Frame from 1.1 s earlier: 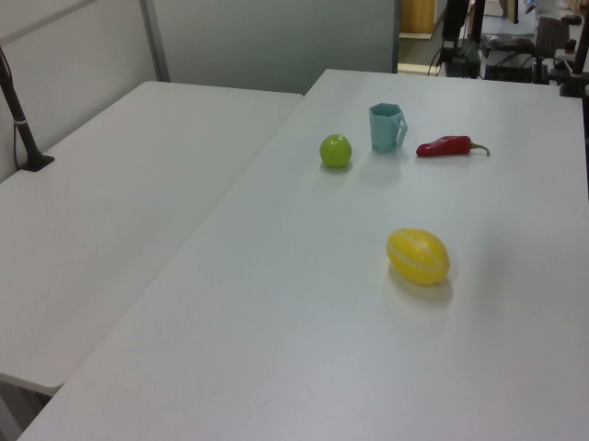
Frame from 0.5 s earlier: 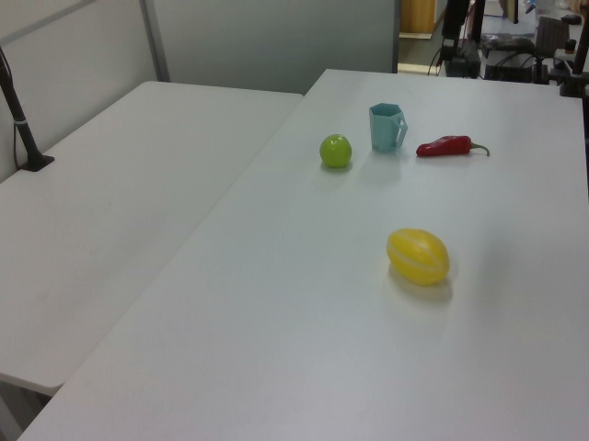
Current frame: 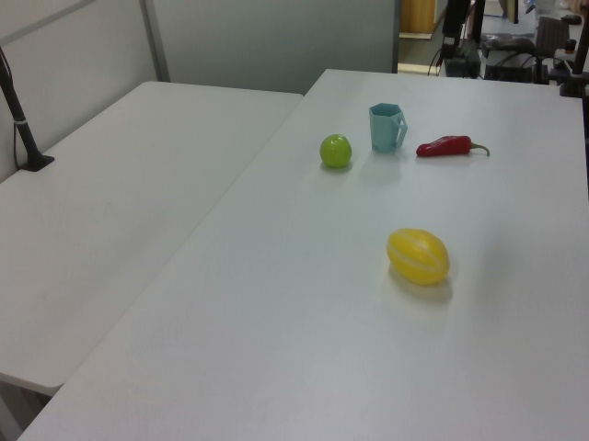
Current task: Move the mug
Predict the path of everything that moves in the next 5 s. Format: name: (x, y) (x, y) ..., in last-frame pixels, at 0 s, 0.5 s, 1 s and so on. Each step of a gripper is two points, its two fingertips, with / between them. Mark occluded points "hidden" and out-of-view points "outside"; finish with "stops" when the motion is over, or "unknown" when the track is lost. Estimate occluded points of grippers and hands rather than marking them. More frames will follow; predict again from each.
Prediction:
teal hexagonal mug: (387, 128) (387, 128) (387, 128) (387, 128) (387, 128) (387, 128) (387, 128) (387, 126) (387, 125) (385, 100) (396, 81)
gripper: (451, 46)/(445, 58) (450, 43)/(435, 53) (441, 48)/(416, 57) (432, 78)/(401, 86) (425, 105)/(398, 114) (415, 120)/(394, 128) (411, 129)/(395, 134) (406, 132)/(398, 135) (406, 131)/(398, 134) (402, 106)/(393, 109) (415, 79)/(407, 81)

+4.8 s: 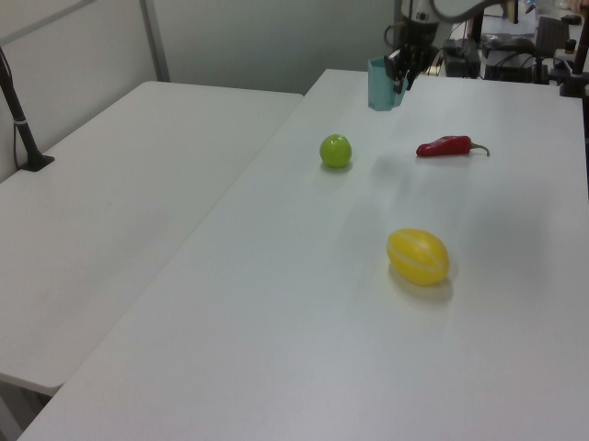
teal hexagonal mug: (385, 84) (409, 77) (447, 118) (459, 158) (460, 173) (461, 182) (463, 184) stops
gripper: (406, 91)/(398, 93) (435, 74)/(430, 78) (475, 110)/(474, 114) (487, 149)/(487, 155) (488, 172)/(488, 178) (487, 174)/(488, 180) (488, 171)/(489, 182) (494, 162)/(496, 182) (485, 96)/(479, 112) (485, 47)/(471, 60) (473, 49)/(460, 62)

